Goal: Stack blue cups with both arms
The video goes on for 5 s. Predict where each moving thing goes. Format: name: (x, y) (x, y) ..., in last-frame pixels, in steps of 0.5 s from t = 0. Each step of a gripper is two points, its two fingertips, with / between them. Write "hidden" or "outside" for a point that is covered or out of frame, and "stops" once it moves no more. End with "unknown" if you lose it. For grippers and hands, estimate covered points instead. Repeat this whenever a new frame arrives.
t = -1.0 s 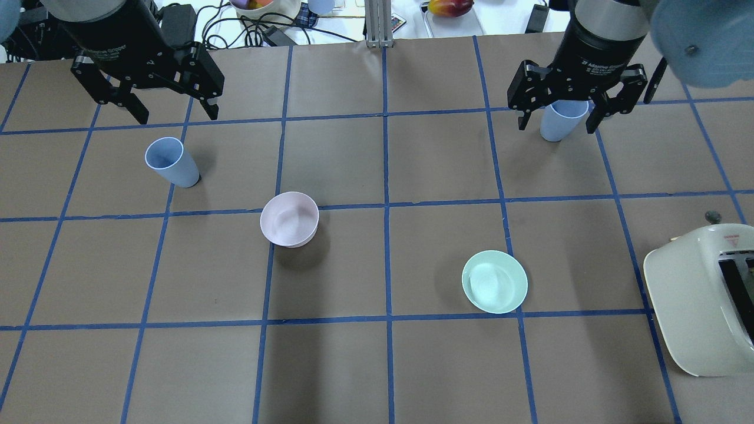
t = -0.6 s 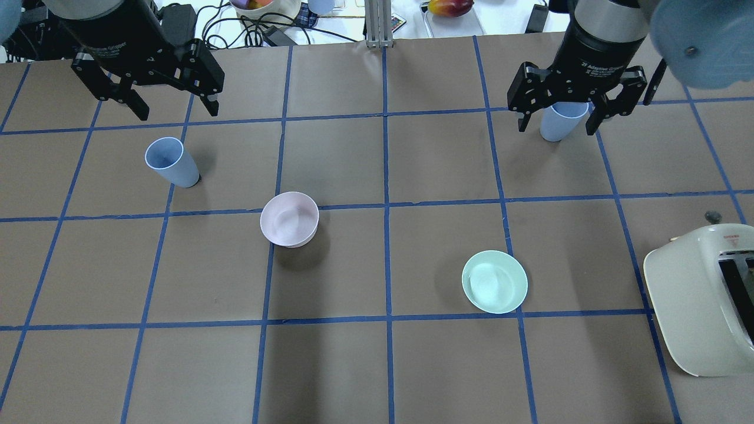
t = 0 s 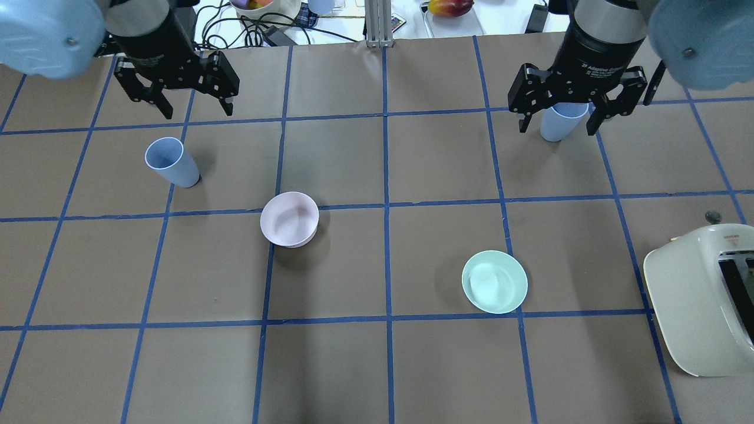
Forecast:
blue cup: (172, 163) (172, 163) (172, 163) (188, 162) (285, 132) (337, 168) (366, 232) (392, 288) (396, 289) (401, 290) (404, 291)
blue cup: (563, 114) (563, 114) (563, 114) (563, 114) (563, 114) (563, 114) (563, 114) (562, 114) (555, 111) (548, 109) (524, 119)
robot's left gripper: (172, 114)/(227, 111) (164, 140)/(209, 135) (166, 160)/(200, 155) (200, 157)/(202, 157) (297, 115)/(299, 114) (394, 175)/(396, 175) (419, 259)/(421, 259) (412, 280)/(415, 280) (385, 256)/(429, 253) (309, 210)/(364, 206) (191, 160)/(252, 153)
robot's right gripper: (524, 128)/(586, 131) (530, 114)/(591, 117) (553, 80)/(608, 83) (571, 69)/(621, 71) (566, 86)/(611, 89) (561, 98)/(604, 100) (562, 100)/(602, 103) (563, 108)/(593, 110) (577, 112)/(579, 112) (581, 101)/(583, 101) (546, 118)/(548, 118)

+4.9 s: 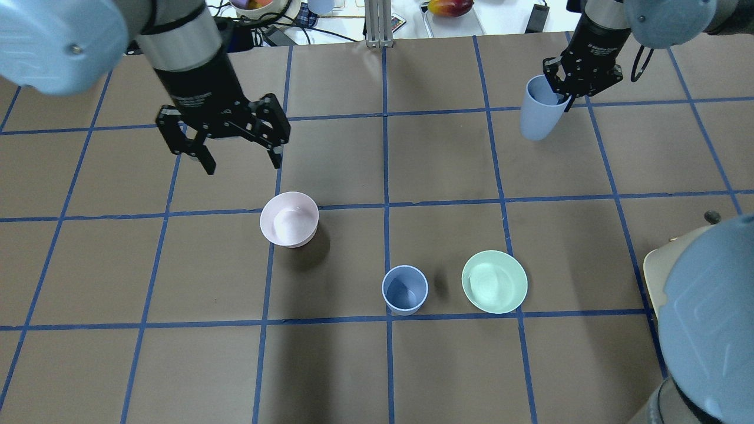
blue cup: (543, 107) (476, 147) (445, 200) (429, 247) (416, 261) (408, 265) (407, 273) (405, 272) (406, 282) stops
robot's left gripper: (221, 172)/(281, 166) (157, 125)/(220, 118) (151, 113)/(214, 110) (155, 116)/(218, 114) (148, 129)/(213, 127) (133, 155)/(202, 152) (133, 147)/(203, 144) (128, 136)/(197, 132) (133, 123)/(199, 120) (104, 128)/(178, 127) (113, 107)/(187, 105)
robot's right gripper: (562, 108)/(565, 109) (497, 149)/(500, 149) (450, 198)/(453, 199) (454, 249)/(457, 250) (439, 263)/(441, 264) (430, 267)/(432, 268) (429, 276)/(432, 277) (427, 275)/(431, 276) (420, 278)/(442, 284) (434, 203)/(488, 213) (512, 130)/(571, 137)

